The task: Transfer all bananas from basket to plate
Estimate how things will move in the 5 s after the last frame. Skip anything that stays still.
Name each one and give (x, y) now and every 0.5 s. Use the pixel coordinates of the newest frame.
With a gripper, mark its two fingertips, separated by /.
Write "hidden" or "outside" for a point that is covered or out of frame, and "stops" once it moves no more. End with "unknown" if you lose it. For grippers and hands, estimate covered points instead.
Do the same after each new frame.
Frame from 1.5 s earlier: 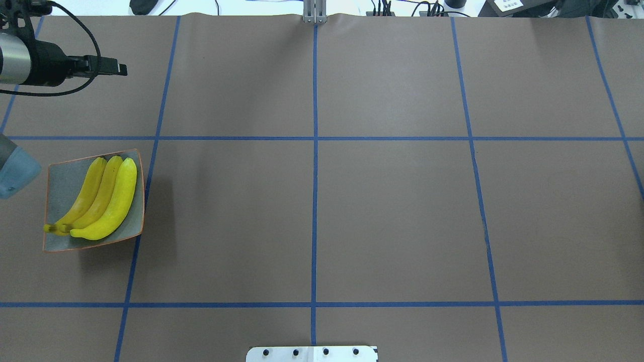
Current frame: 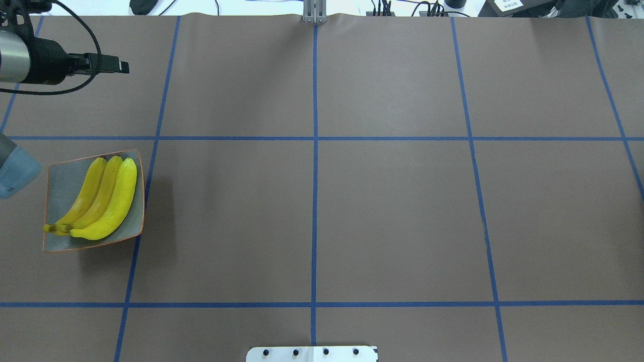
yellow banana: hidden hidden hidden hidden hidden hidden (508, 60) (427, 90) (373, 117) (347, 137) (341, 142)
robot's left gripper: (93, 69)/(126, 68) (93, 70)/(126, 69) (93, 70)/(126, 69) (92, 71)/(125, 70) (93, 73)/(126, 71) (102, 78)/(134, 69) (167, 87)/(196, 71) (223, 102)/(248, 81) (254, 107)/(278, 85) (276, 124)/(301, 103) (297, 138)/(324, 118)
robot's right gripper: outside outside outside outside outside outside (503, 102)/(517, 101) (407, 130)/(421, 131) (360, 170)/(375, 170) (344, 184)/(359, 183) (340, 188)/(354, 186)

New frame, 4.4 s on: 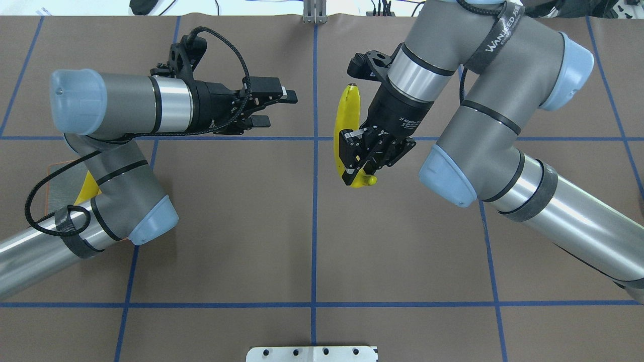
yellow banana: (349, 136) (342, 141) (339, 142) (337, 143) (334, 147) (333, 149) (332, 150) (336, 151) (330, 153) (304, 144) (198, 116)
robot's left gripper: (270, 120)/(295, 98) (292, 135)/(319, 115) (307, 144)/(335, 125) (313, 150)/(341, 132) (321, 151)/(350, 133) (327, 149)/(350, 135) (333, 147)/(345, 139) (333, 147)/(344, 140) (327, 150)/(337, 143) (302, 141)/(312, 135) (201, 114)/(210, 109)
robot's right gripper: (347, 182)/(362, 181) (340, 188)/(354, 186) (338, 188)/(352, 186) (336, 189)/(351, 187) (334, 194)/(349, 192) (334, 195)/(348, 193) (333, 195)/(351, 193) (322, 187)/(364, 186) (336, 156)/(377, 160) (389, 102)/(429, 112) (443, 69)/(484, 76)

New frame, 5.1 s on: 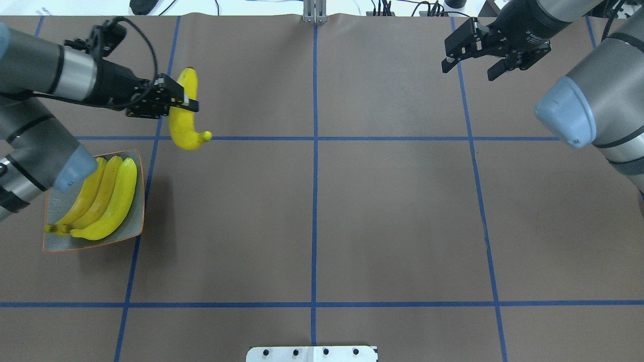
yellow banana: (185, 113) (129, 130) (73, 147) (50, 160) (54, 168) (59, 175) (65, 178) (71, 180) stops
robot's left gripper: (186, 114)/(195, 109) (90, 125)/(98, 124) (60, 151)/(66, 152) (58, 159)/(64, 160) (68, 169)/(74, 170) (67, 172)/(74, 173) (62, 169)/(75, 172) (66, 144)/(86, 147) (50, 88)/(80, 89) outside/(9, 56) outside
robot's right gripper: (445, 70)/(487, 77) (454, 84)/(496, 87) (454, 91)/(496, 93) (454, 96)/(496, 99) (453, 99)/(495, 101) (451, 102)/(492, 104) (451, 102)/(492, 104) (456, 102)/(498, 104) (483, 99)/(525, 102) (545, 96)/(588, 93) (626, 83)/outside

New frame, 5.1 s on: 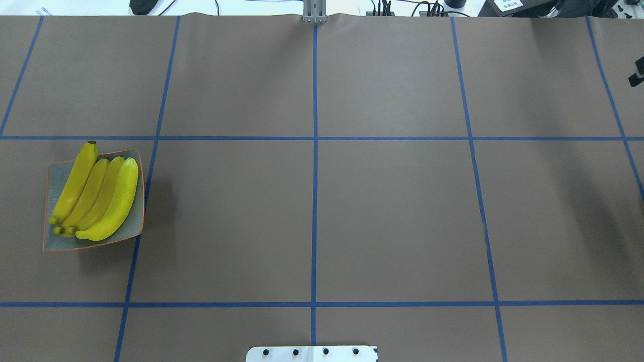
robot's right gripper: (635, 84)/outside outside outside outside outside outside outside outside outside outside outside

